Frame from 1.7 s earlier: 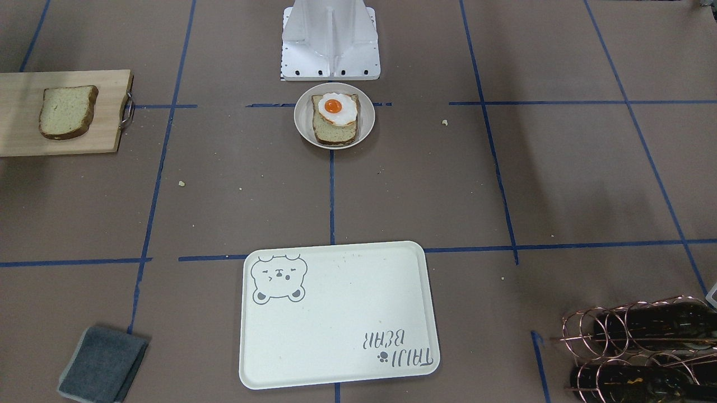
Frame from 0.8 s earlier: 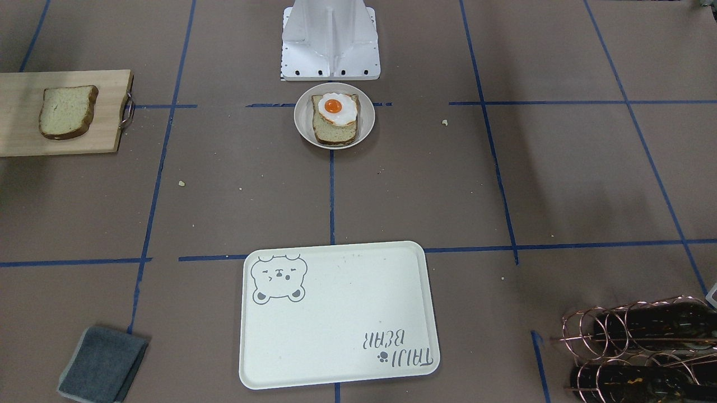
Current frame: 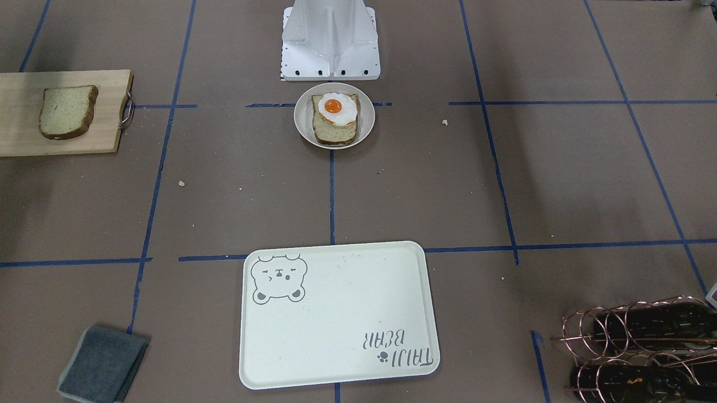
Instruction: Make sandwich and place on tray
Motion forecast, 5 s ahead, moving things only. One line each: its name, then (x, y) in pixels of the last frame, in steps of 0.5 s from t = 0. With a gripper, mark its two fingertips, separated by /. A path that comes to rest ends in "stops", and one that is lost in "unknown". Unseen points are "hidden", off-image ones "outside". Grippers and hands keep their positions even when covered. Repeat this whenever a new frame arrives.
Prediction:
plain bread slice: (67, 112) (67, 112) (67, 112) (68, 111) (70, 110) (74, 109) (83, 105) (92, 102) (175, 105) (259, 108) (295, 110)
robot's right gripper: outside (17, 119)/outside (35, 114)/(10, 122) (50, 114)/(28, 122) (58, 114)/(38, 122) (53, 114)/(50, 115) (58, 108)/(55, 110) (68, 104)/(67, 105) (130, 127)/(129, 128) (234, 118)/(233, 119) (307, 96)/(305, 97)

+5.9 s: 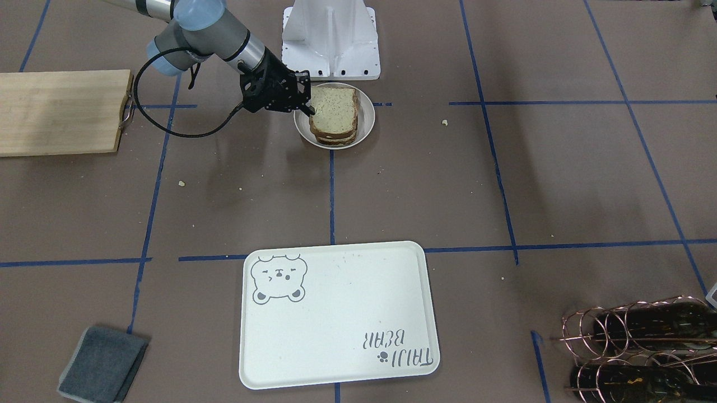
robot's left gripper: outside outside outside outside (562, 153)/(524, 128) (441, 128)/(406, 114) (401, 123)/(375, 119) (390, 122)/(366, 119) (379, 119)/(369, 118) (376, 118)/(367, 117) (372, 117)/(368, 116)
robot's right gripper: (313, 114)/(311, 115) (314, 116)/(291, 127) (272, 131)/(233, 143) (172, 163)/(127, 177) (38, 161)/outside outside outside stops

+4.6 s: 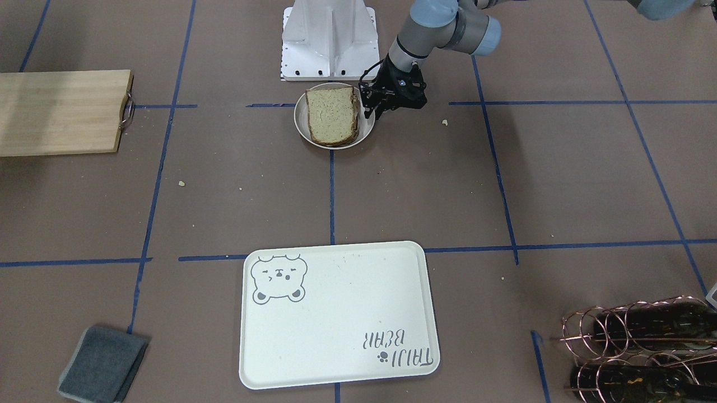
plain bread slice: (333, 116) (332, 128) (331, 140) (331, 165) (335, 240) (339, 315) (340, 321) stops
round white plate: (334, 115) (333, 127) (333, 139) (334, 163) (340, 236) (346, 310) (346, 314) stops
brown-crusted bread slice: (335, 119) (335, 130) (334, 142) (335, 166) (341, 240) (347, 313) (347, 318) stops
robot's left gripper: (375, 118)/(366, 117) (371, 116)/(369, 116) (367, 117)/(366, 117) (378, 154)/(377, 154) (388, 239)/(386, 239) (393, 296)/(391, 296) (406, 305)/(383, 305) (475, 269)/(431, 262) (600, 202)/(552, 189) (694, 154)/(654, 144) (713, 120)/(677, 113)

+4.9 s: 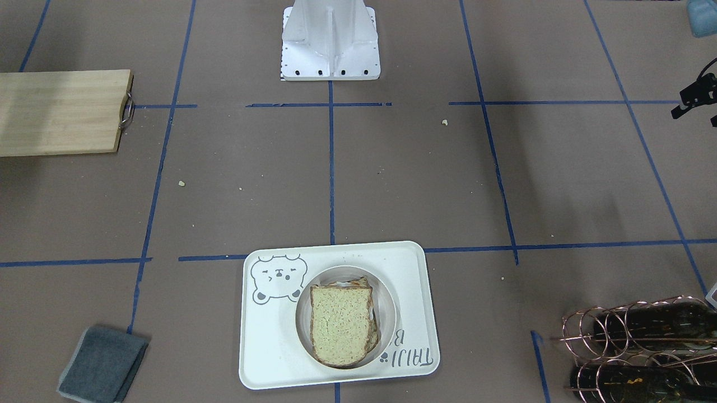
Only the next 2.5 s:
robot's left gripper: (710, 125)/(674, 117) (716, 111)/(681, 105) outside/(713, 95) outside stops

